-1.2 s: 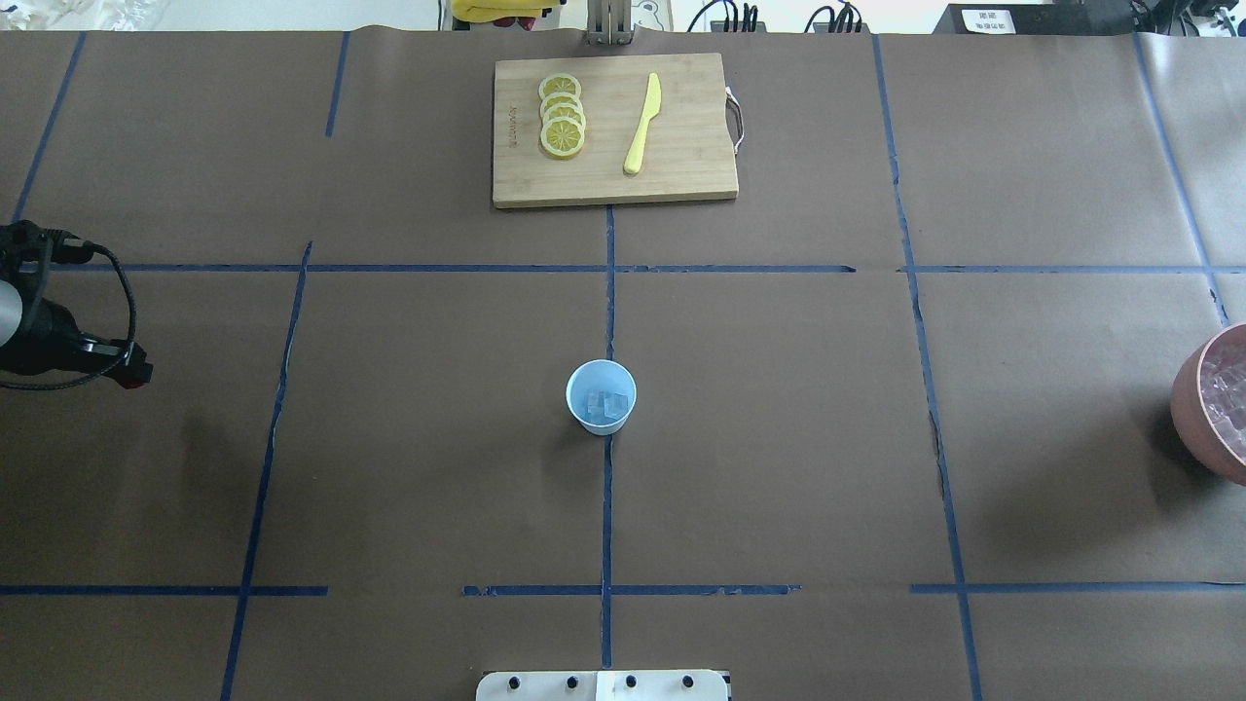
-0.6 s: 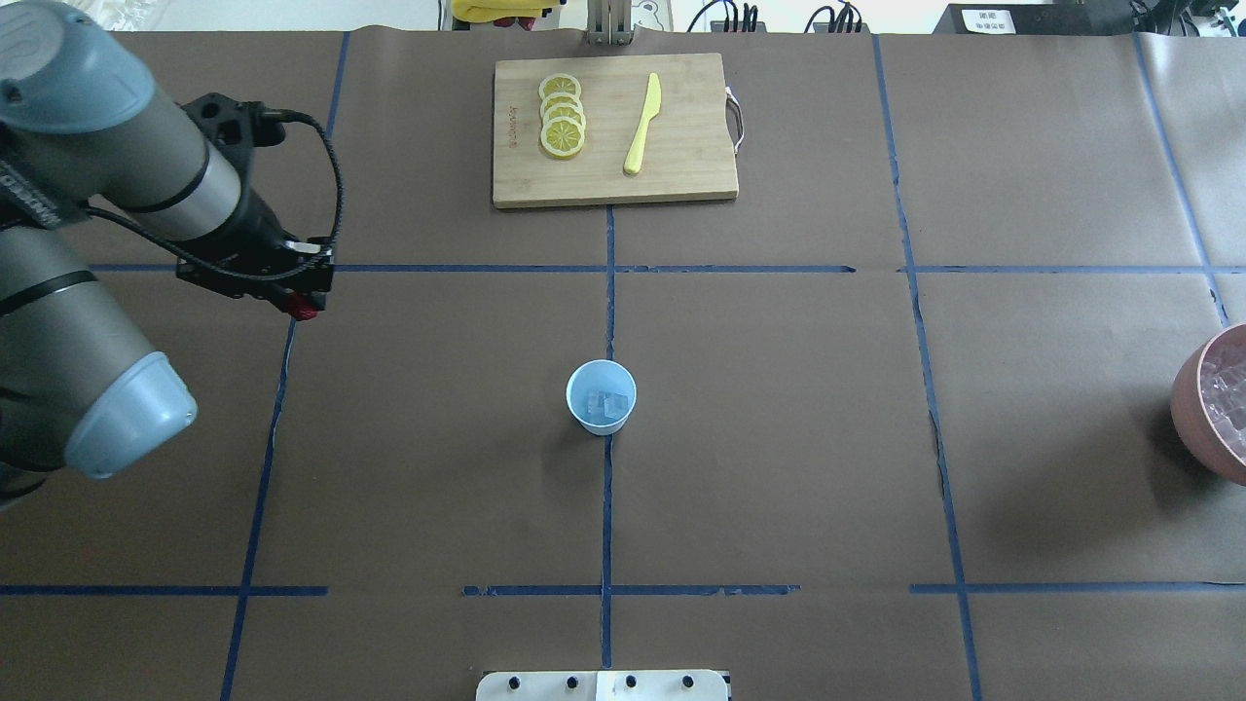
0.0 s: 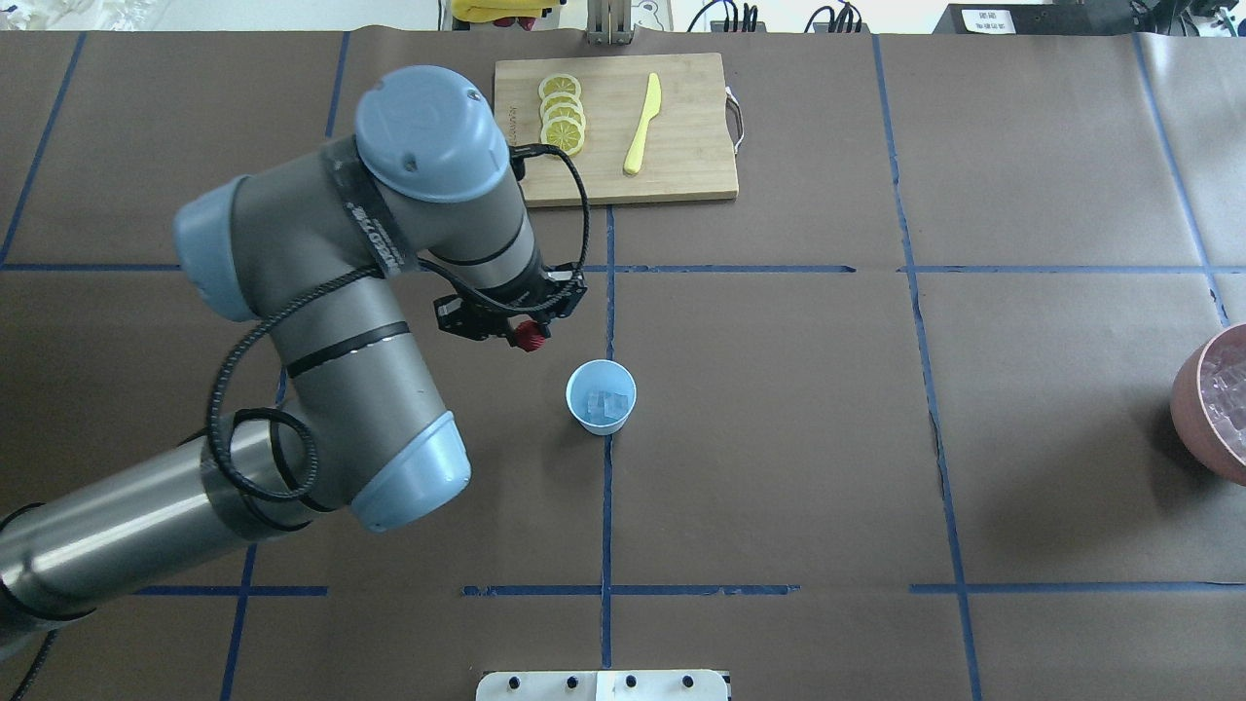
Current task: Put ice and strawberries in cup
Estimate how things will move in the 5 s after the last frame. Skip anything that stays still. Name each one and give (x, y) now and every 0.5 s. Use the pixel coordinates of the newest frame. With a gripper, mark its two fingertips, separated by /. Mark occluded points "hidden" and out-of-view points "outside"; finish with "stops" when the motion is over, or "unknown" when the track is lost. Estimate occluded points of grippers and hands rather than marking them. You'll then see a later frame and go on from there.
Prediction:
red strawberry: (528, 337) (584, 364) (596, 373) (594, 387) (592, 399) stops
robot gripper: (514, 339)/(543, 329) (571, 366)/(598, 356) (579, 374)/(607, 364) (530, 375)/(568, 364) (463, 373)/(508, 359) (248, 336)/(286, 314) (23, 284)/(54, 263) outside outside outside outside

